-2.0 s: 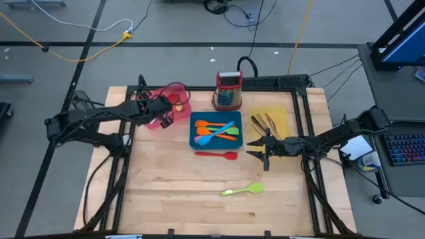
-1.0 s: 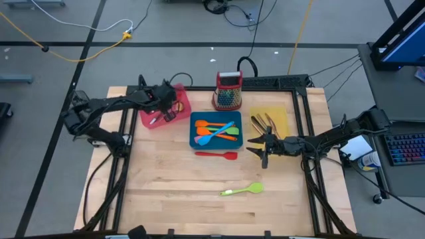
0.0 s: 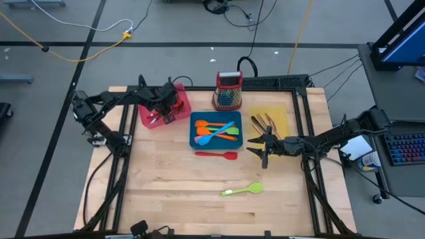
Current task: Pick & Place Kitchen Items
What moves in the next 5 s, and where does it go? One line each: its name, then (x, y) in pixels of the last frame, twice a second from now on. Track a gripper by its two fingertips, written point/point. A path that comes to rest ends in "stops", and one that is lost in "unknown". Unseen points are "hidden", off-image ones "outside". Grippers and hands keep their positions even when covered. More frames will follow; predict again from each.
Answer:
green silicone spoon: (243, 190) (243, 190) (243, 190) (243, 190) (243, 190) (243, 190) (242, 189) (235, 181) (229, 173) (227, 168) (226, 168)
robot's left gripper: (166, 108)/(167, 109) (166, 107)/(168, 110) (167, 101)/(169, 105) (173, 101)/(176, 105) (179, 108)/(181, 112) (180, 110)/(182, 114) (183, 116)/(185, 120) (199, 133)/(198, 138) (205, 153)/(204, 158) (214, 161)/(213, 166) (213, 166)/(212, 171)
robot's right gripper: (246, 147)/(247, 141) (246, 148)/(247, 141) (246, 160)/(245, 152) (233, 179)/(231, 171) (235, 193)/(233, 186) (243, 195)/(241, 188) (244, 189)/(244, 187) (234, 184)/(233, 182) (226, 172)/(226, 171) (226, 170)/(226, 168) (225, 168)/(225, 167)

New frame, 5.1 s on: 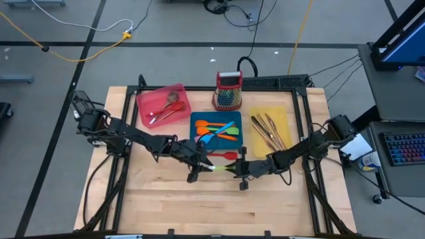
green silicone spoon: (226, 168) (224, 166) (222, 163) (222, 162) (220, 158) (207, 140) (195, 122) (180, 109) (164, 104) (166, 108) (168, 111)
robot's left gripper: (213, 166)/(212, 171) (214, 164)/(213, 169) (214, 162)/(213, 167) (215, 160)/(214, 163) (215, 159)/(215, 162) (213, 153)/(213, 156) (197, 128)/(197, 131) (172, 107)/(174, 110) (161, 106)/(163, 109) (168, 111)/(170, 113) (164, 118)/(165, 120)
robot's right gripper: (225, 168)/(225, 167) (224, 166)/(224, 164) (222, 164)/(222, 162) (223, 163)/(223, 161) (222, 165)/(223, 160) (220, 162)/(221, 155) (220, 165)/(221, 158) stops

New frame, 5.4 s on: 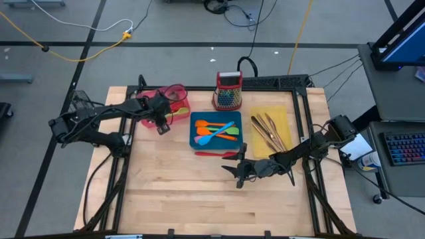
robot's left gripper: (163, 115)/(165, 120) (163, 113)/(166, 119) (169, 105)/(173, 112) (185, 128)/(185, 135) (199, 151)/(198, 159) (206, 156)/(206, 163) (206, 151)/(206, 158) (204, 151)/(205, 158) (203, 151)/(204, 157) (202, 155)/(202, 157) (202, 159)/(202, 159)
robot's right gripper: (221, 166)/(222, 158) (221, 166)/(222, 158) (221, 164)/(222, 157) (222, 164)/(223, 158) (224, 156)/(225, 150) (224, 152)/(226, 146) (224, 149)/(226, 143) (223, 148)/(225, 142) (222, 147)/(224, 141) (222, 147)/(224, 141) (221, 158)/(221, 151)

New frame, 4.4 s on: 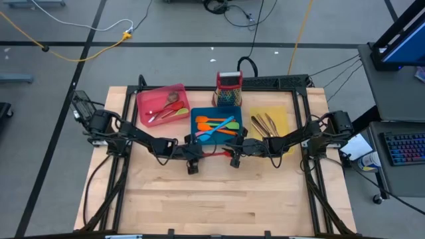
red silicone spatula: (217, 154) (217, 154) (217, 154) (217, 154) (217, 154) (217, 156) (217, 164) (218, 168) stops
robot's left gripper: (202, 154)/(202, 157) (202, 159)/(202, 160) (207, 161)/(207, 165) (205, 153)/(206, 159) (205, 156)/(207, 161) (204, 163)/(205, 166) (204, 172)/(205, 174) (207, 174)/(207, 176) (208, 175)/(208, 177) stops
robot's right gripper: (222, 147)/(224, 141) (221, 151)/(223, 144) (224, 159)/(225, 153) (224, 157)/(225, 151) (224, 158)/(225, 151) (224, 158)/(225, 151) (227, 169)/(226, 162) (232, 169)/(231, 162) (233, 171)/(232, 164) (234, 169)/(232, 162) (232, 165)/(232, 164)

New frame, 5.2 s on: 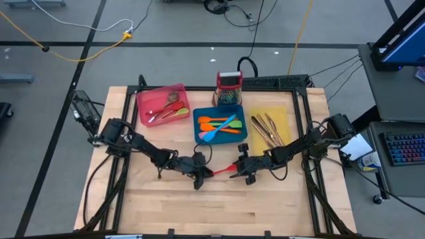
red silicone spatula: (219, 171) (220, 171) (220, 171) (220, 170) (218, 164) (216, 145) (218, 132) (221, 132) stops
robot's left gripper: (210, 177)/(210, 179) (212, 176)/(213, 178) (212, 175)/(213, 177) (213, 172)/(213, 174) (214, 167)/(214, 169) (211, 146)/(212, 149) (205, 126)/(206, 128) (203, 122)/(204, 124) (206, 128)/(207, 131) stops
robot's right gripper: (232, 165)/(232, 164) (230, 167)/(229, 162) (230, 165)/(230, 165) (228, 165)/(228, 165) (227, 160)/(227, 159) (226, 143)/(226, 142) (227, 131)/(227, 130) (228, 126)/(229, 125) (224, 134)/(224, 133) (230, 145)/(230, 145) (229, 132)/(229, 132)

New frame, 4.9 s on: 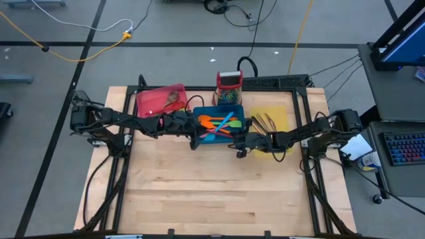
robot's left gripper: (208, 129)/(208, 131) (203, 124)/(204, 125) (181, 121)/(181, 121) (165, 126)/(165, 126) (164, 127)/(164, 127) (164, 127)/(164, 128) (165, 130)/(165, 131) (167, 141)/(167, 141) (169, 146)/(169, 147) stops
robot's right gripper: (229, 133)/(229, 133) (229, 130)/(229, 130) (245, 131)/(245, 131) (257, 136)/(257, 136) (264, 141)/(264, 141) stops

